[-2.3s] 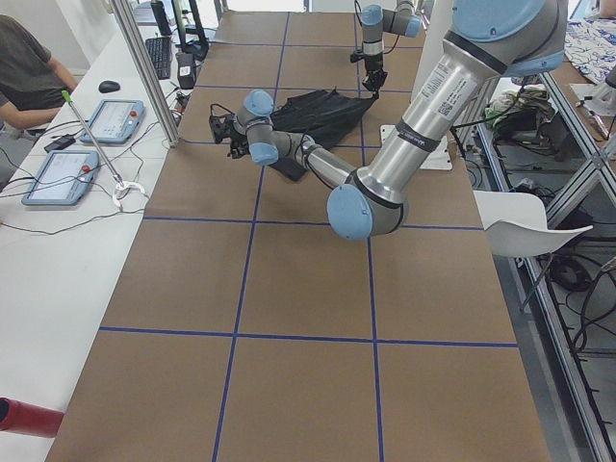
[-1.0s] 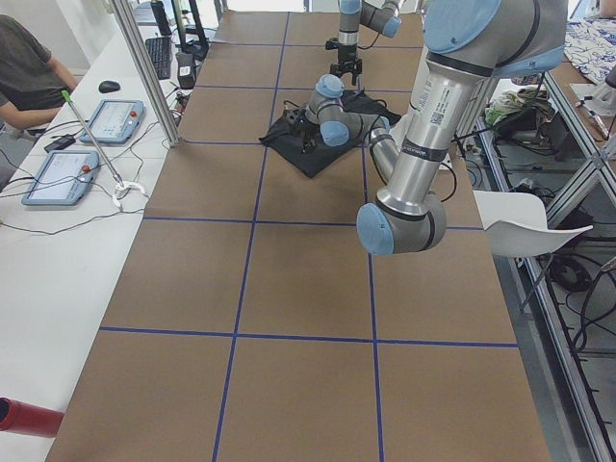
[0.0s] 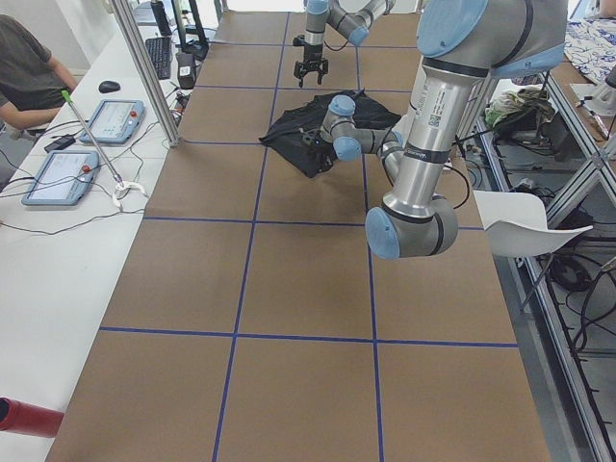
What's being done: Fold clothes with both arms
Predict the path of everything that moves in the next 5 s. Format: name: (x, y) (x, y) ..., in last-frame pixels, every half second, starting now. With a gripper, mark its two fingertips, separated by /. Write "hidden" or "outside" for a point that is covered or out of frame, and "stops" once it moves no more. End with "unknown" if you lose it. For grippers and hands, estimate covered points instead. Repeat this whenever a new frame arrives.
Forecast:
black garment: (327, 129) (327, 129) (327, 128) (310, 133) (287, 139) (278, 143) stops
robot's left gripper: (318, 172)/(312, 161) (317, 175)/(312, 165) (313, 168)/(313, 167) (285, 157)/(285, 157) (231, 150)/(231, 149) (209, 146)/(209, 143) (220, 142)/(220, 122) (241, 148)/(241, 127) stops
robot's right gripper: (302, 88)/(319, 85) (302, 89)/(319, 86) (302, 89)/(319, 86) (302, 89)/(319, 86) (302, 89)/(319, 86) (302, 91)/(318, 88) (311, 111)/(325, 106) (333, 129)/(340, 119) (338, 136)/(341, 127) (340, 133)/(341, 132) (340, 131)/(340, 131)

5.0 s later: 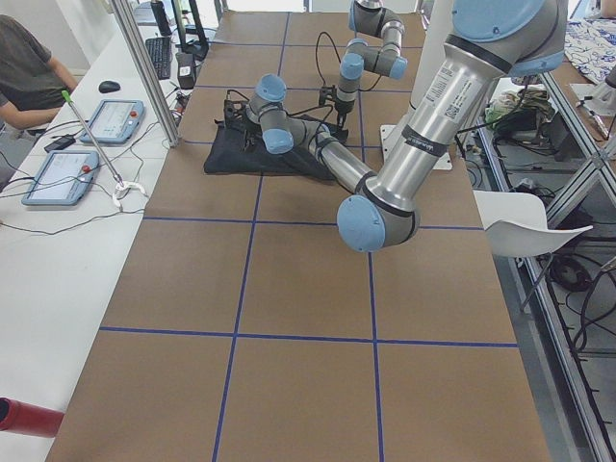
black garment: (274, 146) (283, 145) (289, 144) (289, 144) (289, 144) (289, 144) (289, 144) (290, 143) (293, 141) stops
robot's right gripper: (340, 132)/(340, 132) (350, 120)/(350, 120) (353, 116)/(353, 116) (344, 118)/(351, 108) (334, 125)/(339, 111) (331, 128)/(331, 122) (329, 125)/(329, 125) (331, 117)/(331, 117) (343, 117)/(343, 117) (334, 114)/(337, 104) (334, 121)/(347, 111)

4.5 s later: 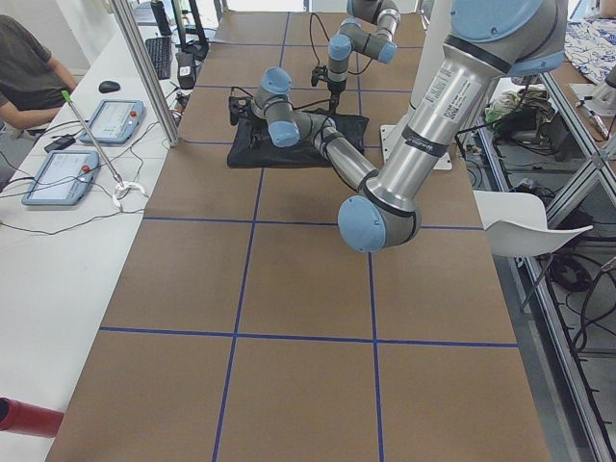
robot's left gripper: (250, 147)/(248, 126) (250, 148)/(248, 127) (250, 148)/(248, 127) (250, 148)/(248, 127) (249, 148)/(247, 127) (249, 148)/(247, 127) (249, 148)/(247, 127) (249, 148)/(247, 127) (250, 147)/(247, 126) (271, 145)/(266, 123) (320, 150)/(312, 130)
robot's right gripper: (334, 114)/(337, 103) (334, 121)/(347, 112) (335, 122)/(352, 118) (340, 122)/(357, 118) (342, 122)/(359, 119) (346, 124)/(363, 120) (349, 125)/(361, 122) (351, 123)/(357, 122) (350, 120)/(351, 120) (350, 114)/(351, 114) (351, 114)/(351, 114)

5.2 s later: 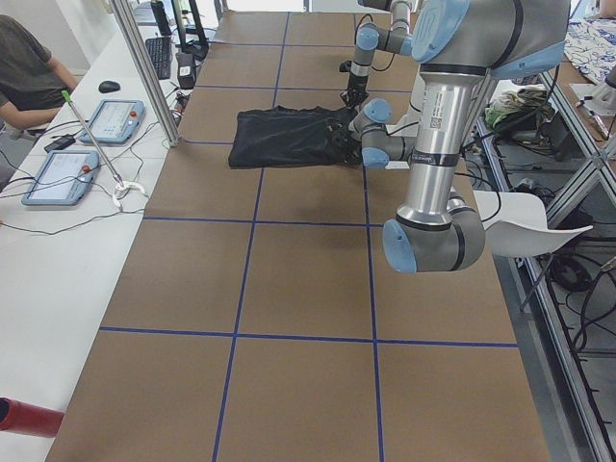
black garment: (295, 139) (295, 139) (296, 138) (296, 137) (296, 137) (289, 137) (282, 137) (275, 137) (271, 136) stops
robot's left gripper: (338, 159)/(329, 141) (354, 167)/(345, 150) (359, 167)/(350, 152) (359, 160)/(357, 158) (358, 147)/(358, 147) (361, 128)/(361, 127) (329, 109)/(329, 108) (268, 123)/(268, 122) (227, 146)/(223, 135) (229, 147)/(224, 125) (239, 164)/(244, 143)
robot's right gripper: (351, 114)/(352, 114) (351, 114)/(352, 114) (351, 114)/(352, 114) (351, 113)/(352, 113) (351, 112)/(352, 111) (354, 102)/(355, 102) (335, 91)/(336, 91) (281, 99)/(282, 98) (237, 104)/(244, 103) (224, 98)/(242, 96) (243, 78)/(257, 72)

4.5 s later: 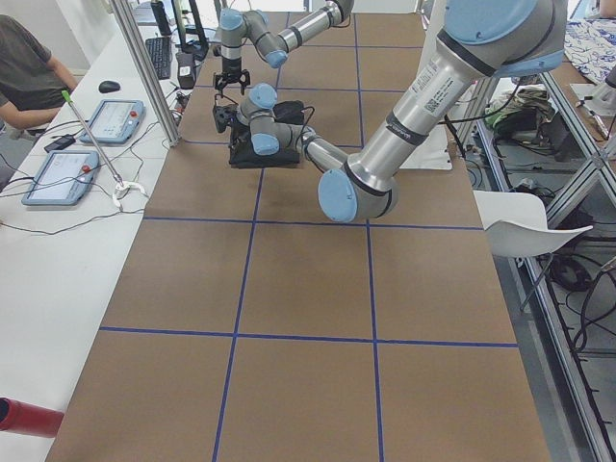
robot's left gripper: (230, 146)/(224, 124) (240, 166)/(245, 145) (243, 210)/(259, 191) (241, 259)/(264, 240) (249, 280)/(270, 256) (259, 289)/(277, 262) (261, 291)/(277, 261) (253, 293)/(270, 264) stops
robot's right gripper: (224, 98)/(243, 95) (245, 76)/(258, 70) (274, 46)/(278, 37) (291, 20)/(292, 11) (298, 18)/(298, 10) (299, 19)/(298, 11) (303, 17)/(303, 8) stops

